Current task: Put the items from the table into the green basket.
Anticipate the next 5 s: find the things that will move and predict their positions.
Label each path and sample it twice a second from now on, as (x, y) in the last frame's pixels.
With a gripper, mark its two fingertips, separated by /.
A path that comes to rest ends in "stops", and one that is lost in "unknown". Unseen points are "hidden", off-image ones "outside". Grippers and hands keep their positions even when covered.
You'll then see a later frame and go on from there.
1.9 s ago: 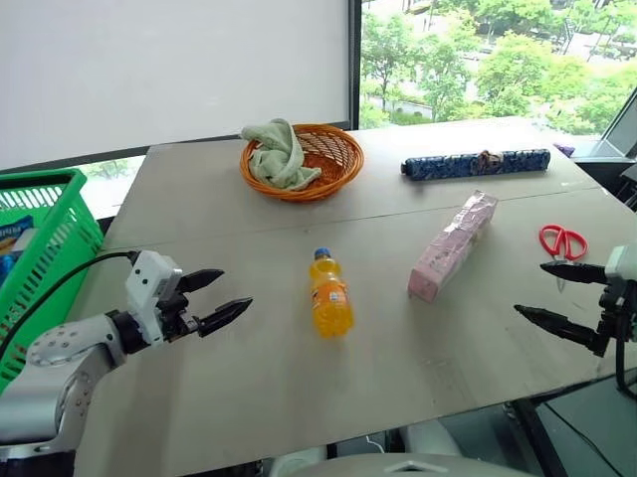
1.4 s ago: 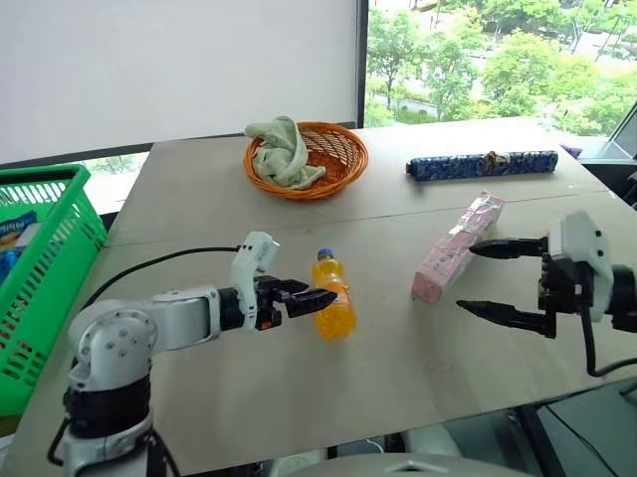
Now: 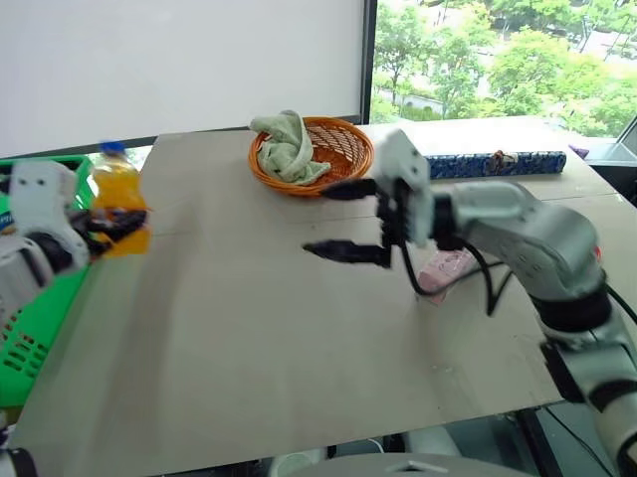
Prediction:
orange soda bottle: (119, 203) (22, 261) hidden hidden hidden hidden hidden hidden hidden hidden hidden
long pink package: (466, 249) (480, 259) (480, 259) (447, 246) (424, 238) (418, 237) (421, 237) (440, 240) (453, 245) (466, 250) (471, 251)
left gripper: (147, 215)/(121, 212) outside (226, 165)/(186, 146) (364, 214)/(339, 202) (449, 250)/(426, 228) (437, 265)/(411, 222) (430, 269)/(405, 226) (441, 264)/(417, 244) (457, 266)/(434, 250) (465, 280)/(443, 255) (435, 272)/(418, 252)
right gripper: (302, 246)/(320, 192) (238, 201)/(261, 142) (290, 198)/(315, 147) (429, 237)/(463, 198) (497, 261)/(540, 229) (496, 264)/(540, 233) (487, 259)/(528, 226) (470, 250)/(508, 216) (478, 263)/(515, 227) (501, 296)/(537, 259) (492, 302)/(526, 265)

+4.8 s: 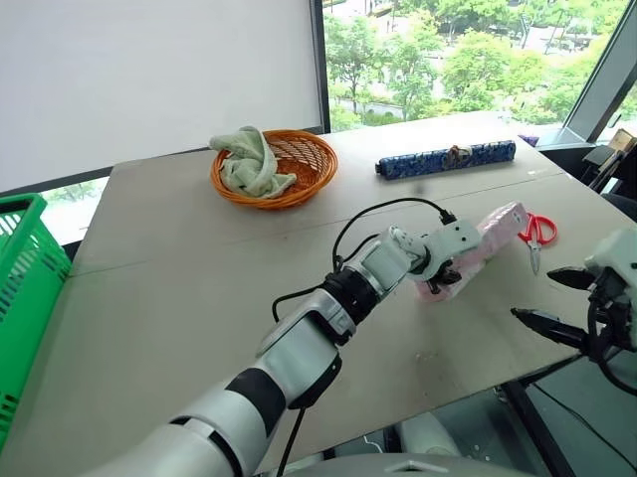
orange soda bottle: hidden hidden hidden (14, 283) hidden hidden hidden hidden hidden (21, 277) (55, 255)
long pink package: (473, 252) (468, 250) (463, 247) (461, 244) (440, 235) (420, 227) (403, 221) (373, 216) (343, 212) (253, 218) (179, 187)
left gripper: (461, 277)/(445, 255) (395, 265)/(379, 247) (330, 253)/(312, 239) (331, 255)/(307, 232) (360, 251)/(339, 226) (389, 248)/(371, 220) (398, 243)/(383, 217) (362, 235)/(345, 218) (326, 228)/(308, 219) (240, 239)/(217, 233) (172, 214)/(146, 211)
right gripper: (510, 310)/(546, 273) (464, 290)/(495, 252) (419, 270)/(443, 230) (400, 261)/(420, 219) (422, 267)/(447, 227) (444, 274)/(473, 236) (451, 278)/(481, 240) (430, 274)/(458, 234) (410, 269)/(435, 228) (337, 248)/(354, 201) (303, 207)/(323, 154)

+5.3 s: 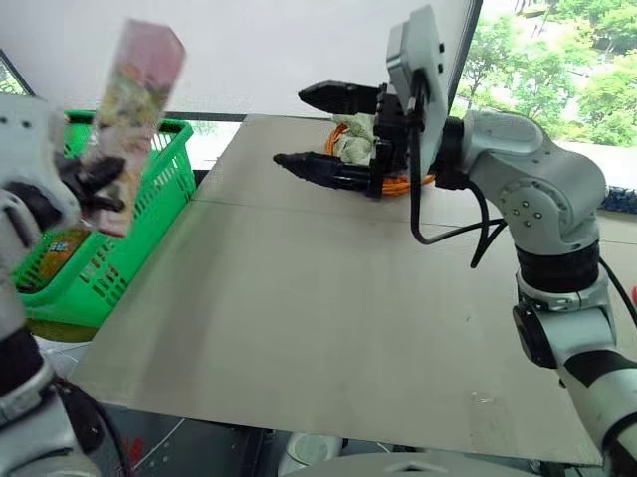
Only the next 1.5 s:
orange soda bottle: (62, 250) (66, 246) (48, 259) (27, 275)
long pink package: (130, 128) (77, 153) (78, 223) (59, 235)
left gripper: (126, 163)/(98, 162) (60, 144)/(27, 134) (166, 174)/(128, 156) (320, 208)/(284, 190)
right gripper: (273, 158)/(298, 94) (281, 153)/(306, 93) (339, 179)/(367, 132) (416, 219)/(447, 188)

